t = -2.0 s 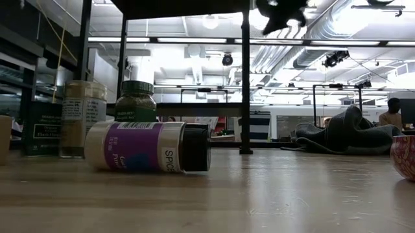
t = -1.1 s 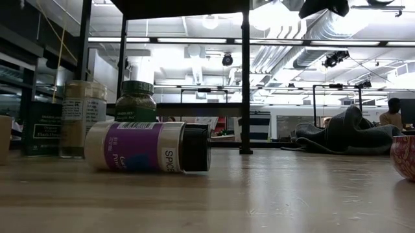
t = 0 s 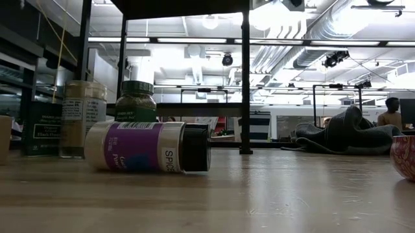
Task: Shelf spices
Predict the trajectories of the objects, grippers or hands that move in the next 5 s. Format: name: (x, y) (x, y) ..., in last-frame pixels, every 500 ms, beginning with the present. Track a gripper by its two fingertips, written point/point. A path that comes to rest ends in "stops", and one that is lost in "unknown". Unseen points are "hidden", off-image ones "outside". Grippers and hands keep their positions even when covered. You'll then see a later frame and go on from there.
robot's left gripper: outside outside outside outside outside outside (44, 49)/(51, 35) (61, 48)/(69, 28) (84, 51)/(92, 32) (87, 60)/(88, 45) (89, 88)/(93, 79)
robot's right gripper: outside (243, 12)/(243, 12) (238, 6)/(238, 6) (242, 6)/(242, 6) (242, 6)/(242, 6) (242, 7)/(242, 7) (234, 21)/(234, 21) (228, 16)/(228, 16) stops

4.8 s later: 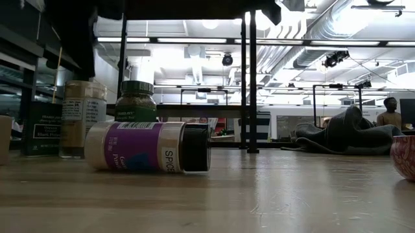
beige-lidded spice jar: (83, 120) (83, 120) (83, 120) (73, 119) (61, 119) (49, 119) (44, 120) stops
green black pepper tin: (47, 129) (47, 129) (47, 129) (38, 129) (29, 129) (19, 128) (15, 128) stops
robot's left gripper: (95, 77)/(94, 67) (87, 89)/(95, 77) (87, 93)/(93, 82) (95, 94)/(101, 86) (80, 95)/(82, 89) (94, 63)/(92, 60) (113, 59)/(106, 54) (83, 63)/(79, 56) (57, 77)/(53, 71) (51, 88)/(45, 80) (59, 92)/(47, 85)
robot's right gripper: (228, 14)/(228, 14) (228, 14)/(228, 14) (228, 17)/(228, 17) (228, 19)/(228, 19) (228, 21)/(228, 21) stops

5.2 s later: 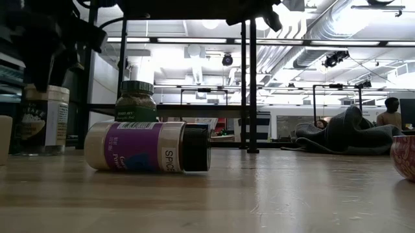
beige-lidded spice jar: (44, 120) (41, 120) (60, 107) (94, 86) (123, 71) (127, 82) (126, 82) stops
robot's left gripper: (57, 96)/(45, 92) (53, 99)/(43, 99) (80, 78)/(78, 77) (121, 34)/(131, 31) (118, 58)/(126, 60) (125, 66)/(131, 69) (127, 64)/(132, 69) (128, 63)/(131, 69) (142, 56)/(148, 59) (153, 50)/(165, 51) (165, 48)/(167, 48)

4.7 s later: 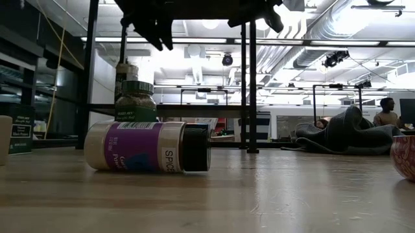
robot's left gripper: (162, 50)/(170, 50) (164, 47)/(164, 47) (122, 30)/(122, 30) (108, 60)/(108, 60) (149, 48)/(149, 48) (150, 74)/(150, 74) (161, 75)/(161, 75) (160, 79)/(160, 79) (143, 83)/(143, 83) (160, 58)/(160, 58) (160, 72)/(160, 72)

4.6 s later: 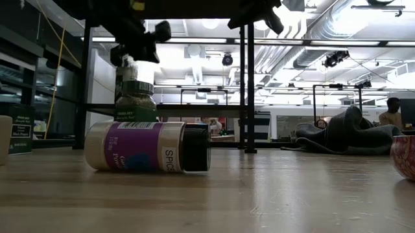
robot's left gripper: (159, 61)/(159, 61) (158, 72)/(158, 72) (145, 71)/(145, 71) (159, 55)/(159, 55) (118, 15)/(118, 15) (78, 27)/(78, 25) (19, 44)/(26, 31) outside/(11, 60) outside/(19, 69) outside/(9, 68) outside/(8, 67)
robot's right gripper: (229, 28)/(229, 28) (228, 27)/(228, 27) (229, 27)/(229, 27) (230, 26)/(230, 26) (225, 15)/(225, 15) (220, 10)/(220, 10) (229, 24)/(229, 25) (229, 24)/(229, 26) (223, 21)/(223, 23) outside/(172, 15) (116, 40)/(132, 57)

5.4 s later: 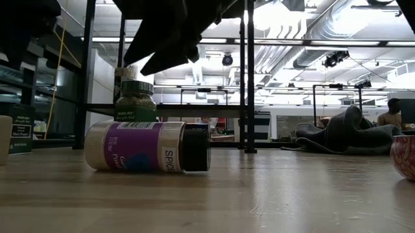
green-lidded herb jar: (136, 118) (136, 118) (136, 118) (136, 118) (138, 107) (137, 51) (157, 65) (177, 80) (185, 85) stops
robot's left gripper: outside/(15, 67) outside/(16, 66) outside/(19, 65) outside/(22, 65) outside/(29, 65) outside/(29, 65) outside/(32, 65) (1, 73)/(32, 64) (1, 73)/(32, 64) (6, 74)/(36, 65) (7, 74)/(36, 64)
robot's right gripper: (130, 62)/(144, 73) (124, 62)/(140, 74) (124, 81)/(140, 89) (124, 91)/(141, 98) (131, 95)/(144, 99) (131, 34)/(144, 35) (182, 70)/(194, 71) (177, 73)/(192, 76) (170, 60)/(188, 64) (190, 71)/(190, 71) (187, 80)/(187, 80)

